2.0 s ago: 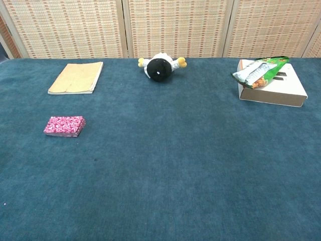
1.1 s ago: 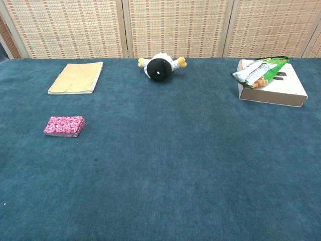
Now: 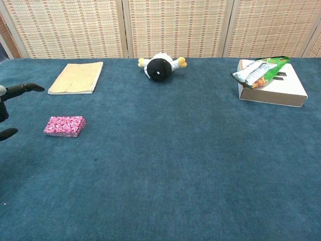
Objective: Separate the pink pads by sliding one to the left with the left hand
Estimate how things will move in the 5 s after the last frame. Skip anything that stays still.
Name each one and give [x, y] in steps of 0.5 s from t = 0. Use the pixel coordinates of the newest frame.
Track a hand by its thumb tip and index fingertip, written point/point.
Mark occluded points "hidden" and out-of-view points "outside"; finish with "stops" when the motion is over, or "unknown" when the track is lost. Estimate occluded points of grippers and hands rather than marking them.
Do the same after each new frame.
pink patterned pad (card stack): [65, 125] [65, 125] [65, 125] [65, 125] [65, 125] [65, 125] [65, 125] [63, 124] [46, 125] [9, 131] [2, 139]
left robot hand: [18, 130]/[45, 90] [44, 133]/[62, 104] [64, 134]/[72, 108] [65, 135]/[71, 113] [67, 136]/[72, 117] [66, 135]/[70, 117] [63, 135]/[66, 117] [61, 135]/[65, 116] [43, 135]/[49, 116] [5, 142]/[13, 121] [5, 148]/[10, 125]

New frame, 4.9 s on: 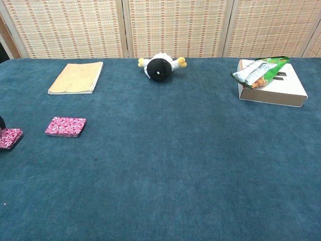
pink patterned pad (card stack): [66, 126] [66, 126] [66, 126] [66, 126] [68, 126] [71, 127] [72, 127] [74, 126] [72, 126] [70, 128] [67, 126]
left robot hand: [0, 150]/[4, 128] [24, 142]/[33, 115] [50, 138]/[61, 108] [63, 139]/[72, 113] [66, 139]/[73, 118] [71, 139]/[78, 120] [74, 137]/[81, 119] [76, 136]/[84, 119] [73, 136]/[81, 120] [71, 137]/[79, 120] [66, 136]/[76, 119]

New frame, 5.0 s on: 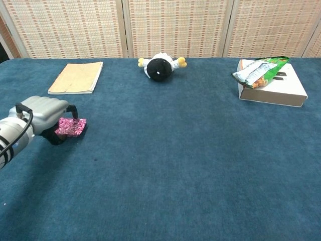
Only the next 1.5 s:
pink patterned pad (card stack): [67, 126] [23, 129] hidden hidden
left robot hand: [66, 136]/[76, 119] [22, 141]/[34, 120] outside outside

